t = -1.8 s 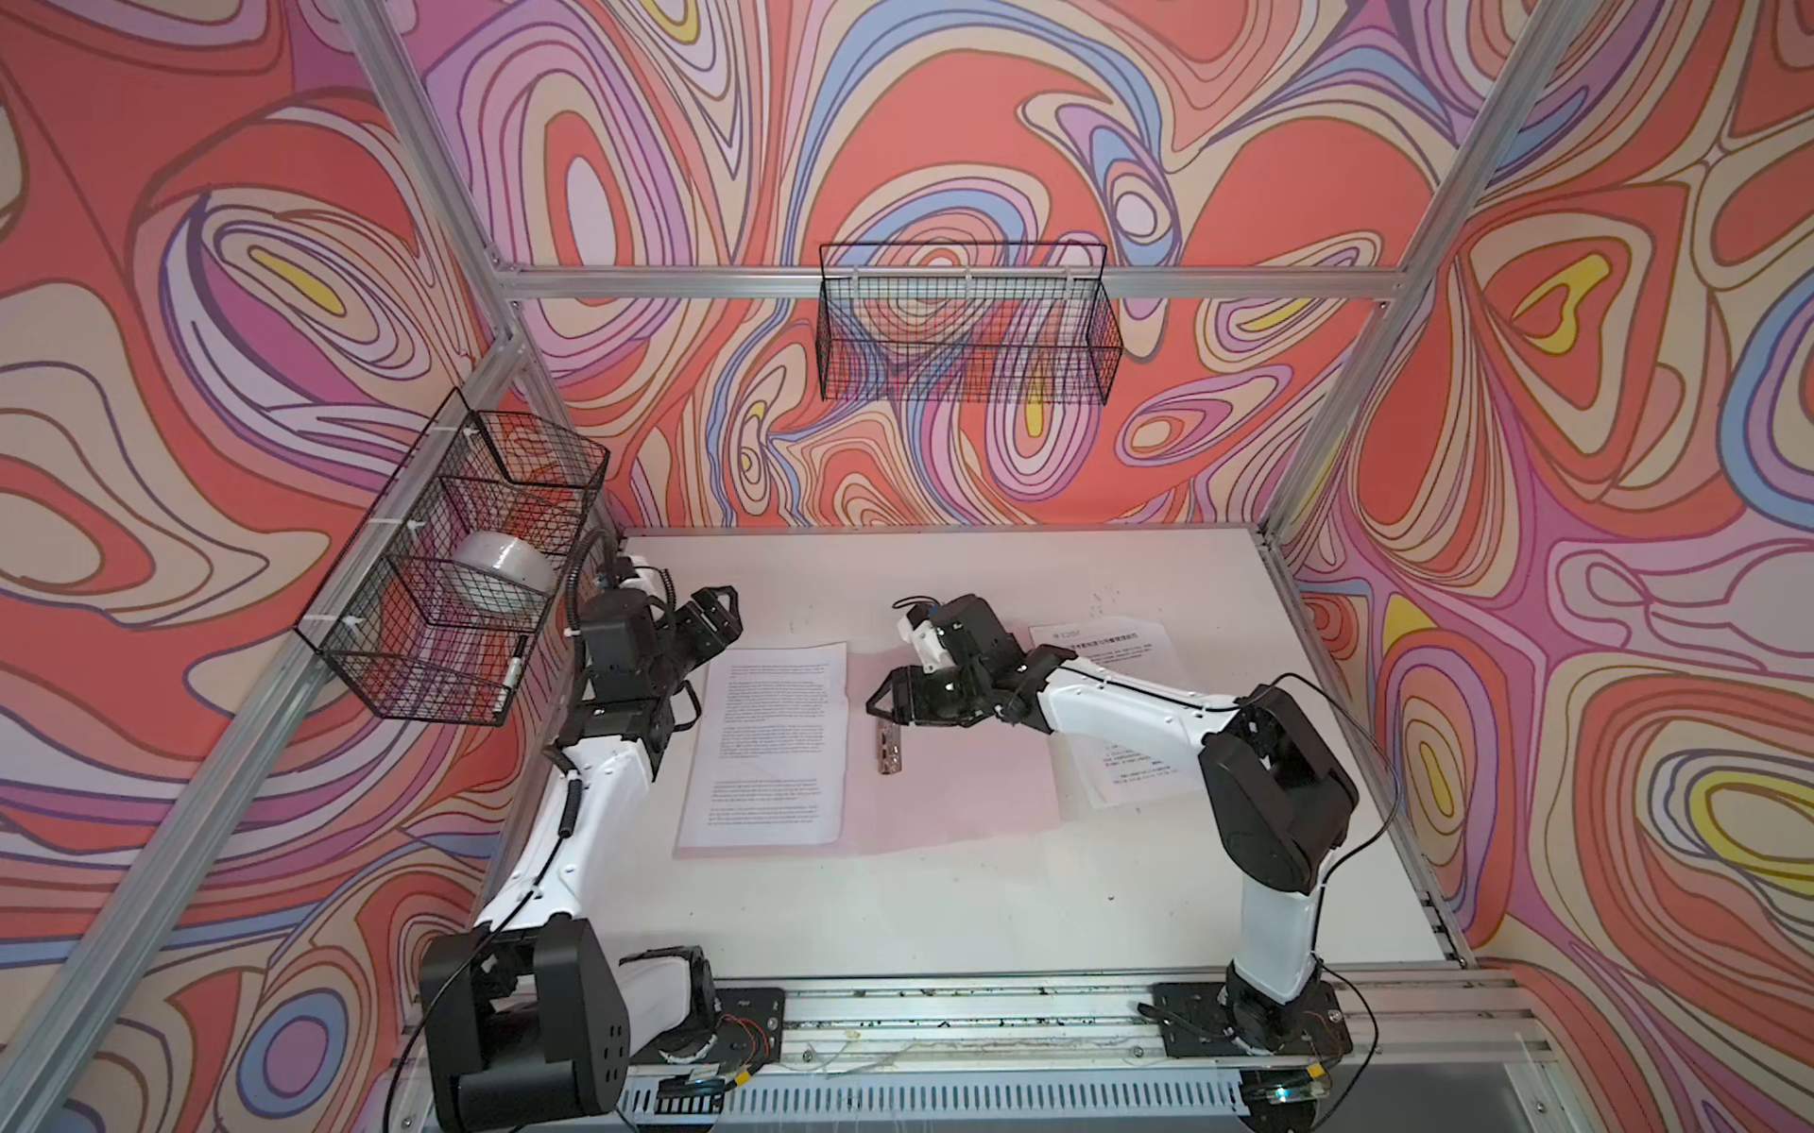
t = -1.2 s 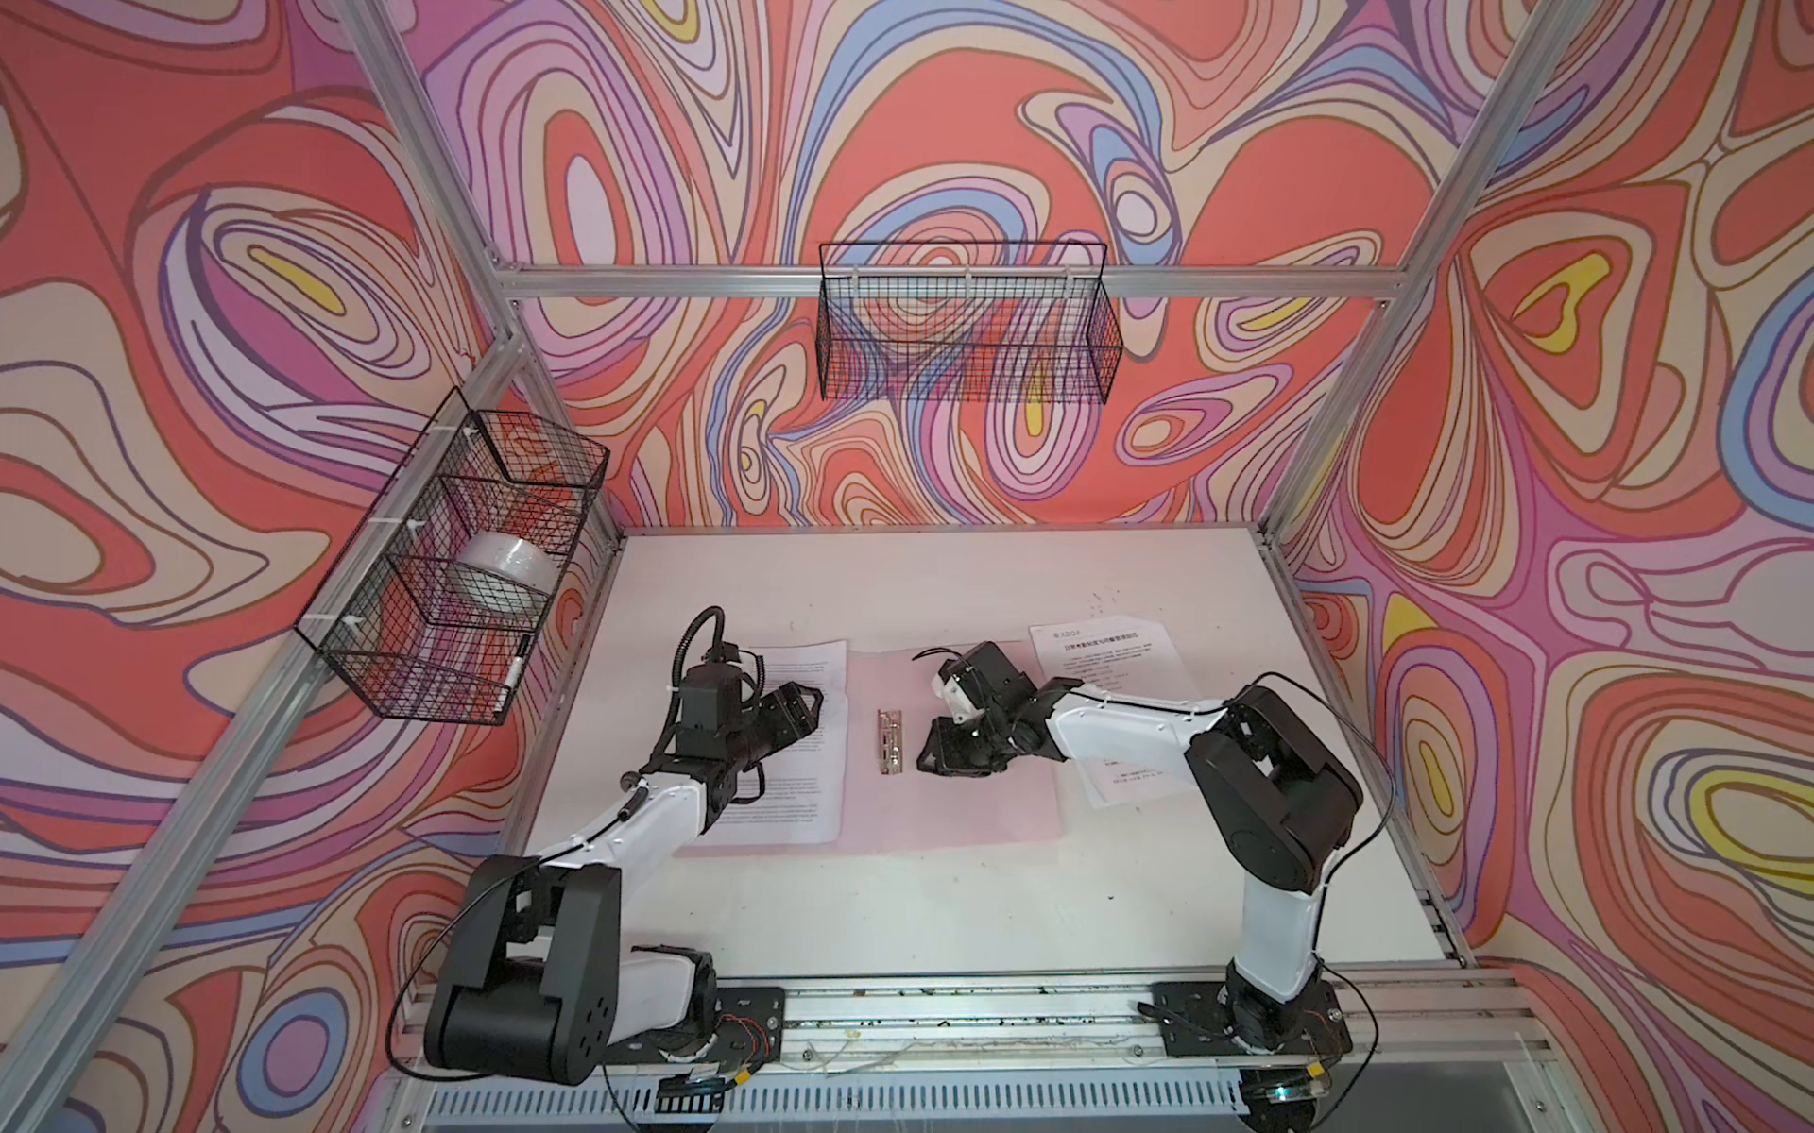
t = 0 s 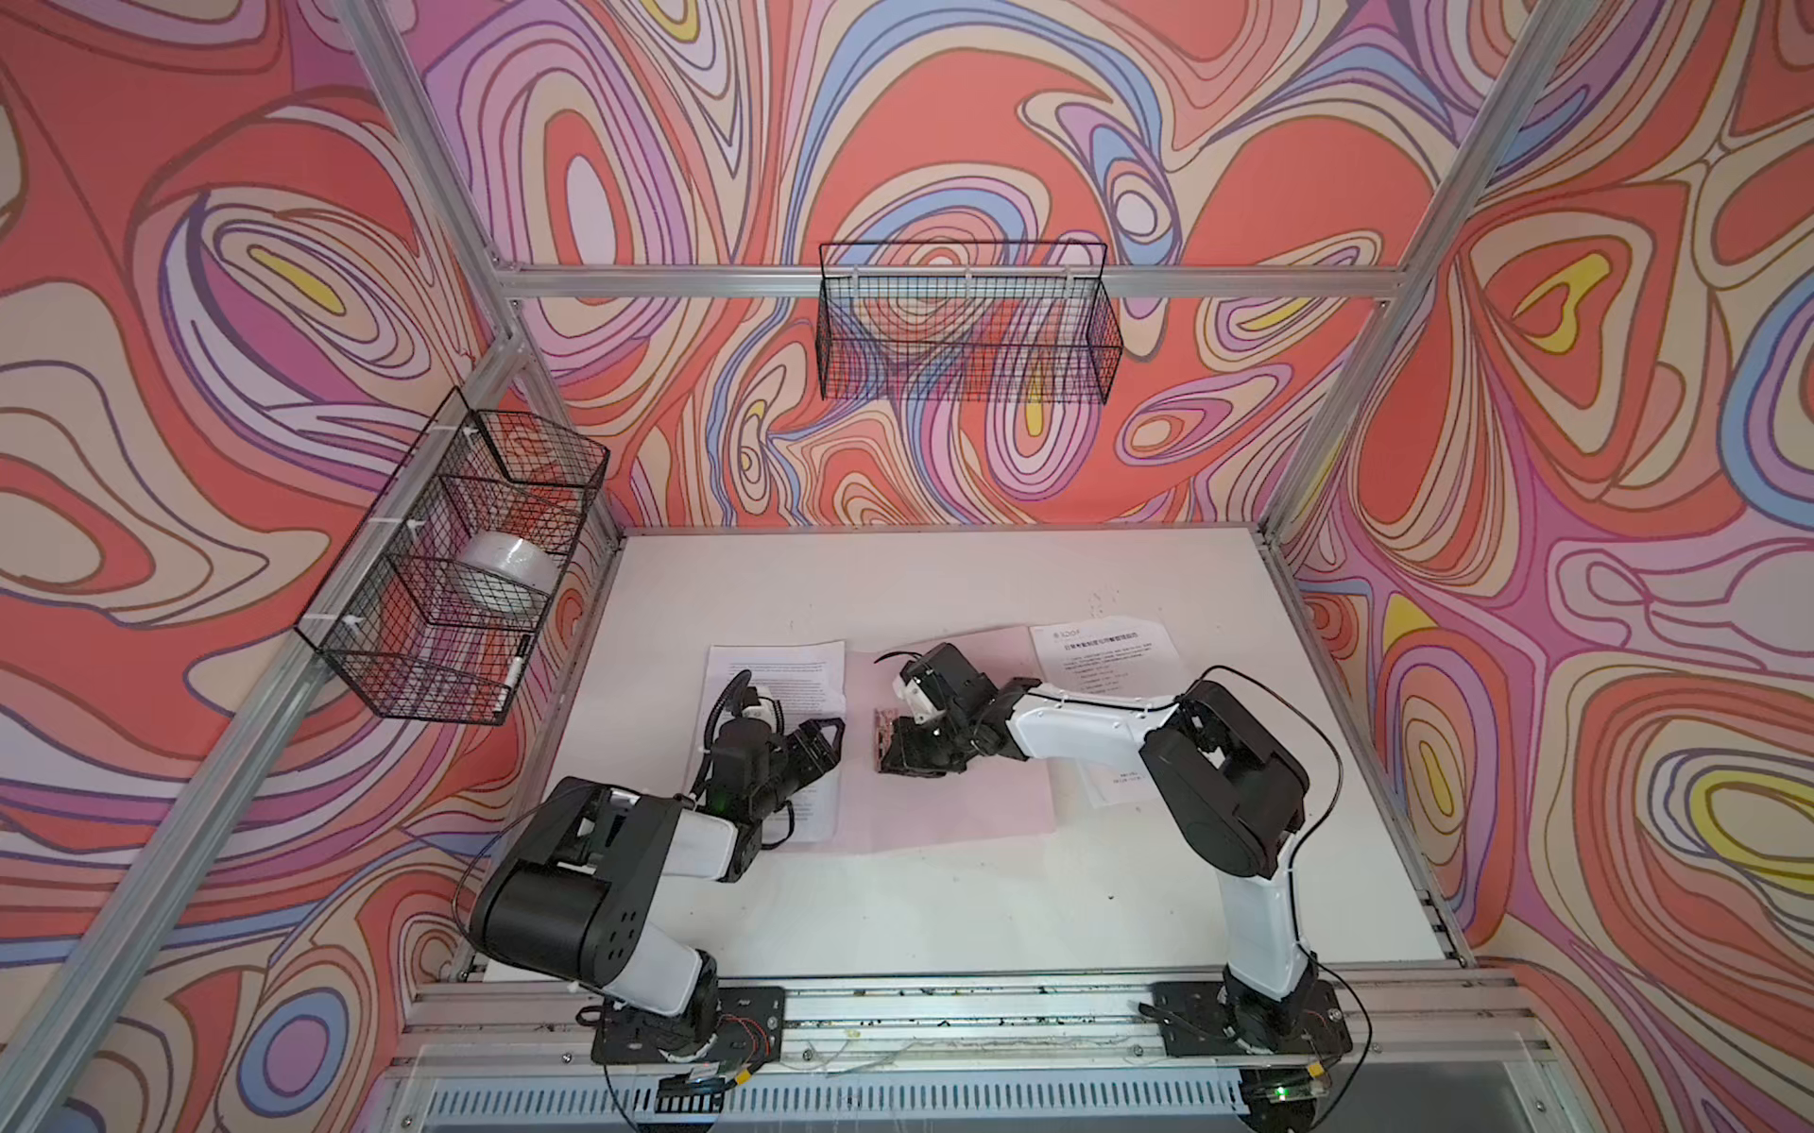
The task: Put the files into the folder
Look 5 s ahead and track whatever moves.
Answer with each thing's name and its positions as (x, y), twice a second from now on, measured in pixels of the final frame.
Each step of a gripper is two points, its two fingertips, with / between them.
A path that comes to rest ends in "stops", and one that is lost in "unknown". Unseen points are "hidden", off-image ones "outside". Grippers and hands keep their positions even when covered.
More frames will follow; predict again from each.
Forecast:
robot's right gripper: (882, 768)/(888, 768) (880, 768)/(887, 768) (873, 765)/(879, 766) (873, 767)/(875, 768) (875, 761)/(875, 761) (880, 758)/(880, 758) (888, 750)/(888, 750) (885, 716)/(897, 720) (897, 727)/(909, 731) (869, 753)/(879, 755) (847, 722)/(857, 725)

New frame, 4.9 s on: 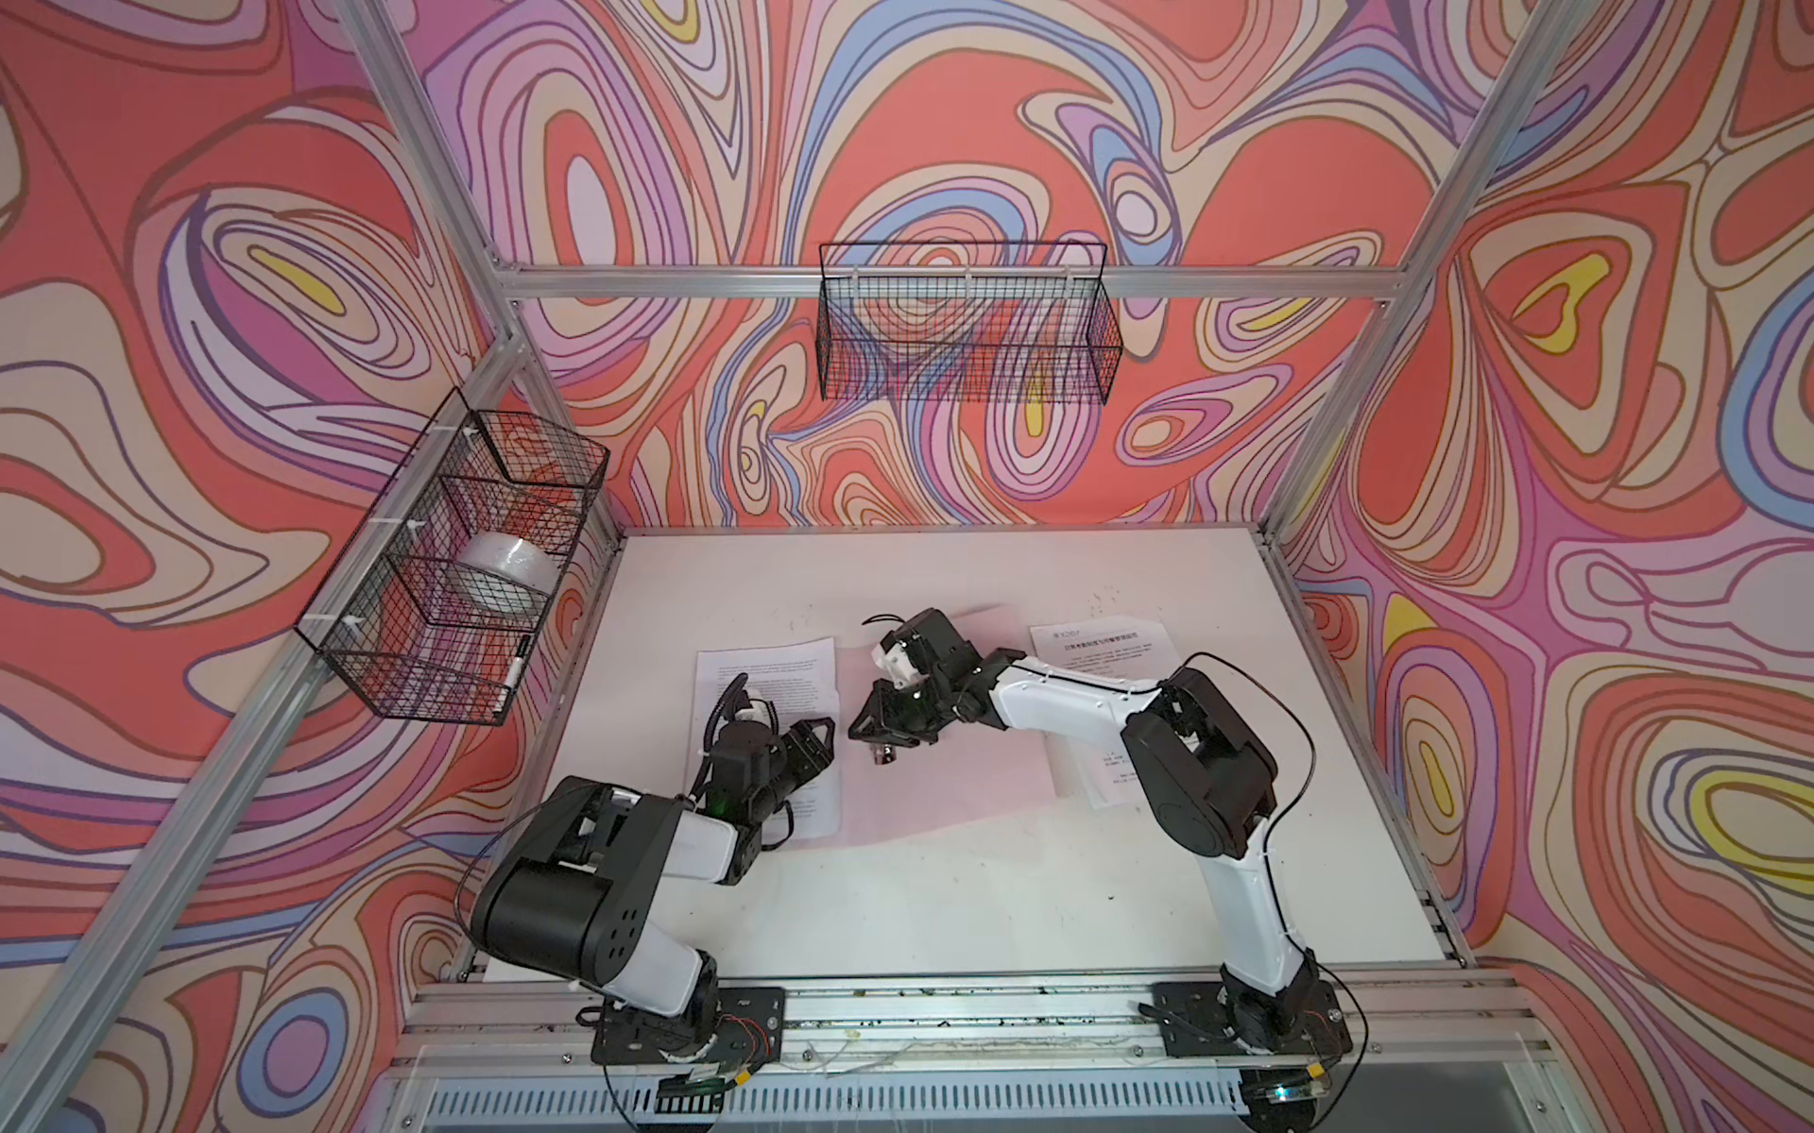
white printed sheet with bold heading: (1131, 708) (1131, 708) (1131, 708) (1131, 708) (1131, 708) (1133, 708) (1134, 708) (1135, 708) (1137, 708) (1128, 701) (1101, 687)
robot's left gripper: (802, 745)/(830, 725) (802, 743)/(830, 723) (799, 734)/(833, 712) (901, 600)/(943, 590) (984, 608)/(1023, 601) (1005, 611)/(1040, 601) (1013, 627)/(1044, 615) (1027, 629)/(1054, 616) (1044, 640)/(1067, 629) (1056, 635)/(1057, 635) (1069, 573)/(1070, 573)
robot's right gripper: (850, 732)/(860, 735) (853, 679)/(863, 683) (906, 635)/(922, 641) (999, 640)/(1028, 649) (1075, 650)/(1100, 665) (1082, 647)/(1105, 663) (1082, 650)/(1105, 666) (1085, 649)/(1106, 665) (1084, 651)/(1104, 665) (1084, 651)/(1104, 665) (1094, 616)/(1112, 630)

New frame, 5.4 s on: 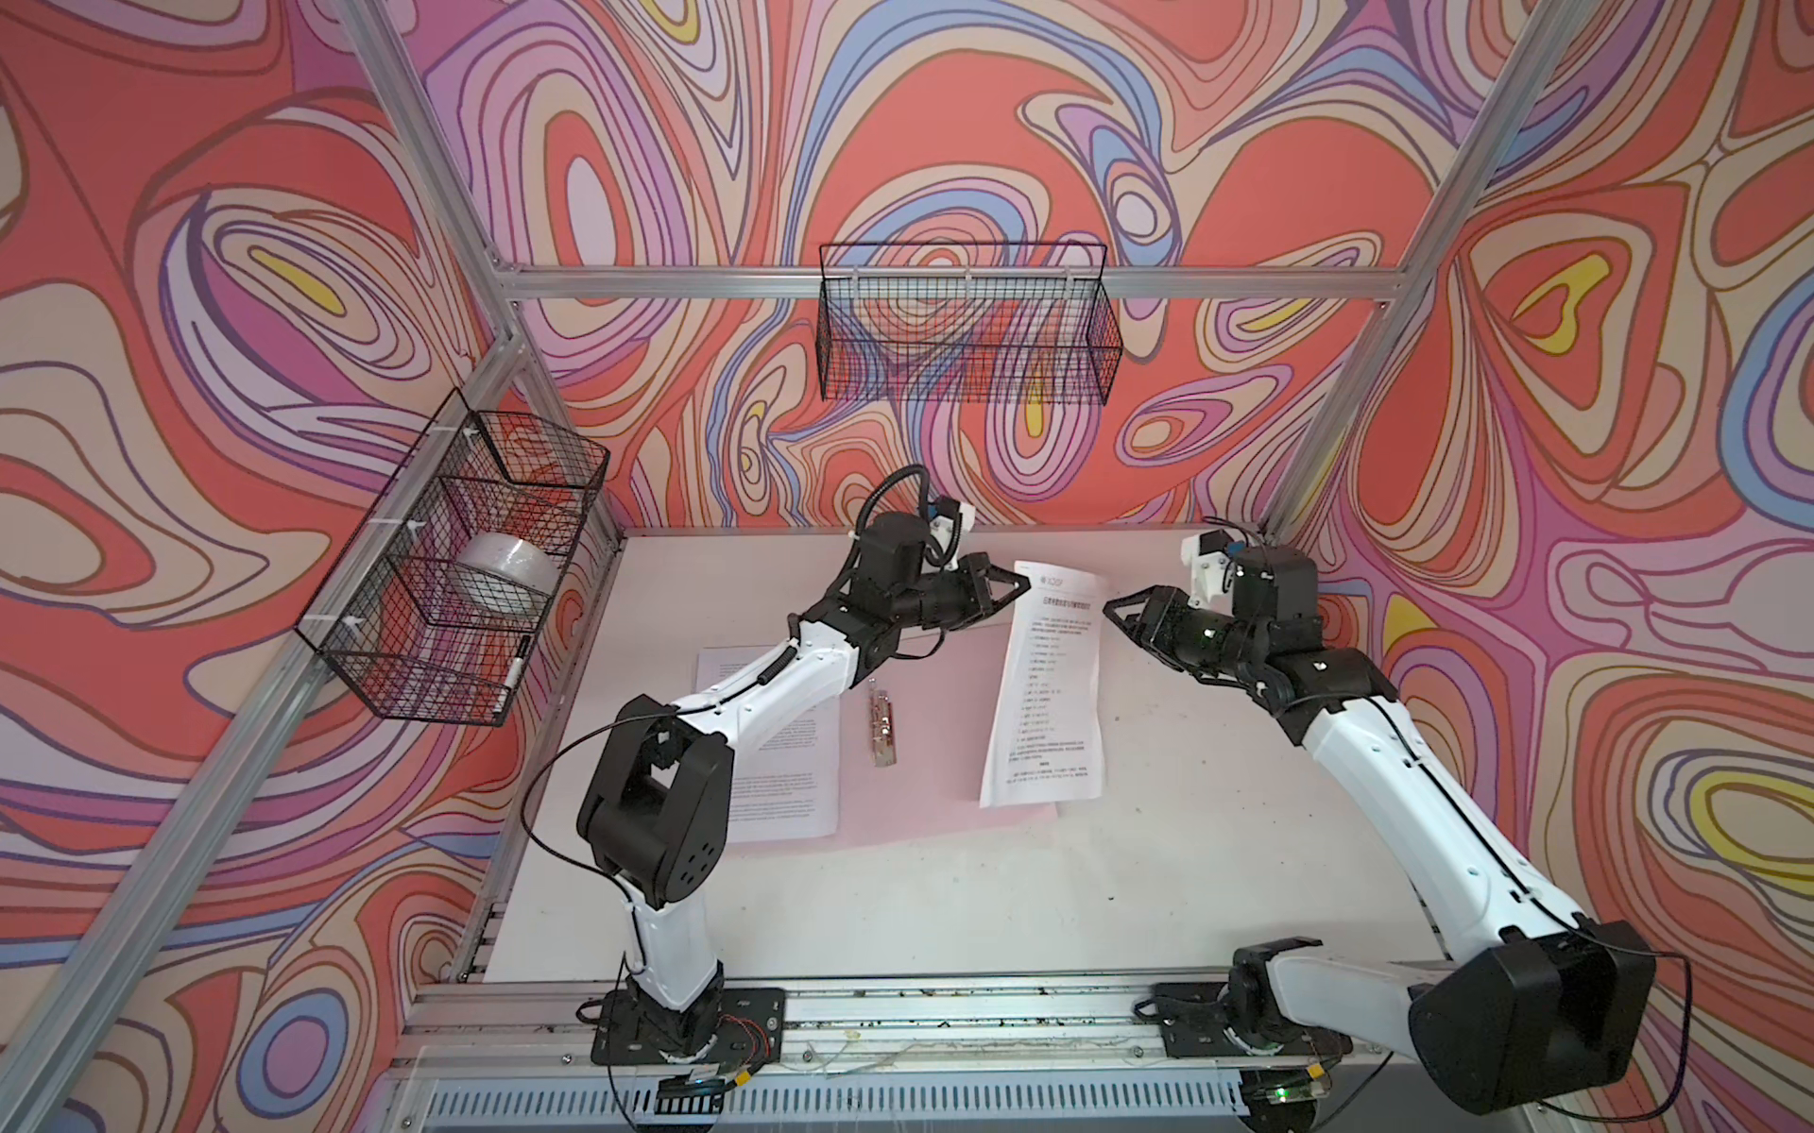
white printed sheet with bold heading: (1049, 683) (1023, 714) (1006, 731) (990, 732) (973, 733) stops
robot's left gripper: (1027, 585)/(1028, 584) (974, 611)/(975, 611) (943, 642)/(943, 642) (919, 653)/(919, 653) (903, 654)/(903, 654) (897, 653)/(897, 653) (894, 653)/(895, 653) (893, 657)/(894, 657) (889, 659)/(889, 659) (877, 659)/(903, 660) (878, 625)/(906, 625)
robot's right gripper: (1107, 606)/(1124, 619) (1050, 627)/(1069, 636) (1029, 639)/(1048, 648) (1018, 645)/(1036, 654) (1015, 645)/(1034, 653) (1014, 644)/(1032, 653) (1013, 642)/(1031, 651) (1012, 644)/(1030, 652) (1015, 660)/(1038, 670) (1041, 745)/(1063, 752) (1027, 768)/(1042, 772)

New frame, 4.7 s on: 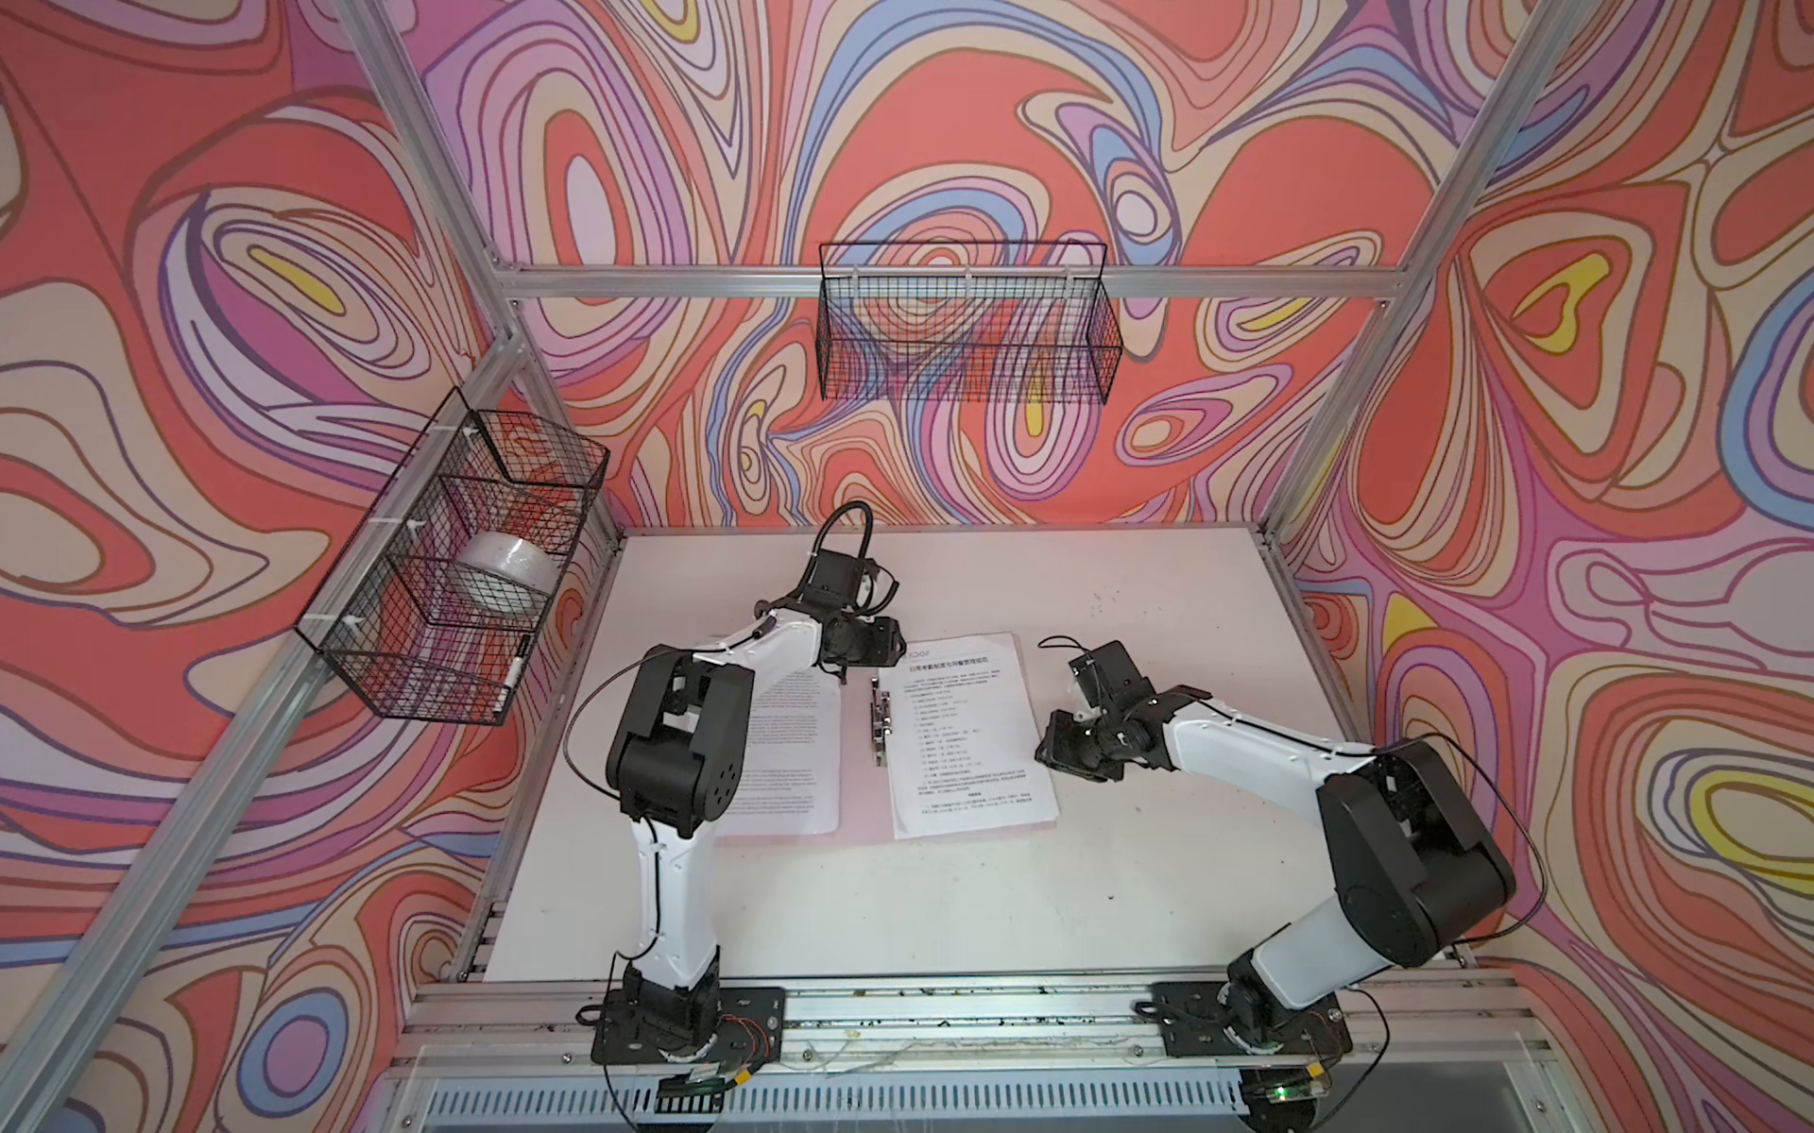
robot's left gripper: (877, 648)/(904, 648) (877, 628)/(905, 628) (868, 638)/(897, 638) (825, 681)/(853, 676) (812, 721)/(834, 716) (814, 735)/(834, 731) (812, 754)/(831, 748) stops
robot's right gripper: (1037, 756)/(1056, 762) (1024, 773)/(1038, 776) (1018, 728)/(1045, 732) (935, 628)/(953, 629) (890, 638)/(902, 639) (869, 652)/(885, 653) (867, 655)/(883, 656) (858, 672)/(874, 673) (849, 686)/(864, 687) (844, 680)/(859, 680) (837, 677)/(852, 677)

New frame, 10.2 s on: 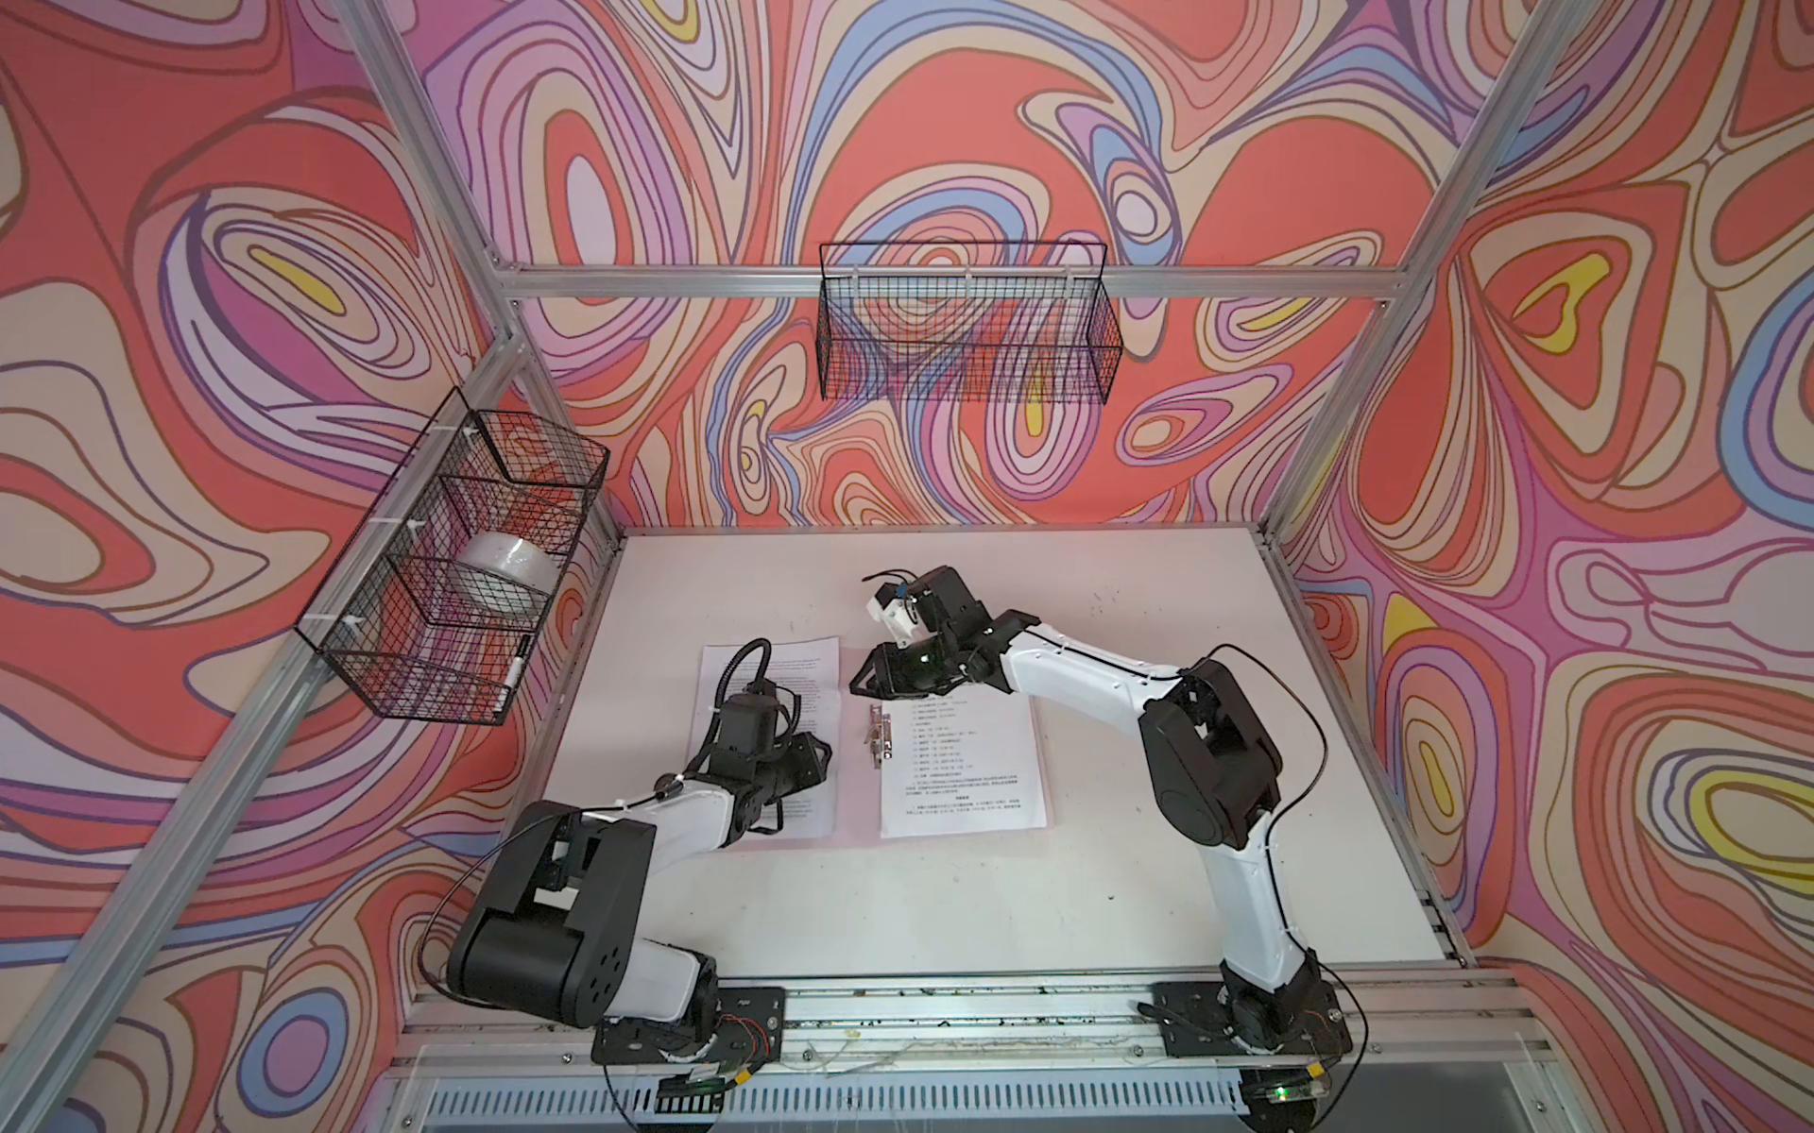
robot's right gripper: (852, 688)/(866, 688) (882, 728)/(893, 731) (866, 738)/(876, 743) (857, 746)/(866, 752) (865, 741)/(872, 747) (868, 738)/(874, 744) (867, 741)/(870, 744) (868, 746)/(868, 746) (871, 750)/(871, 750) stops

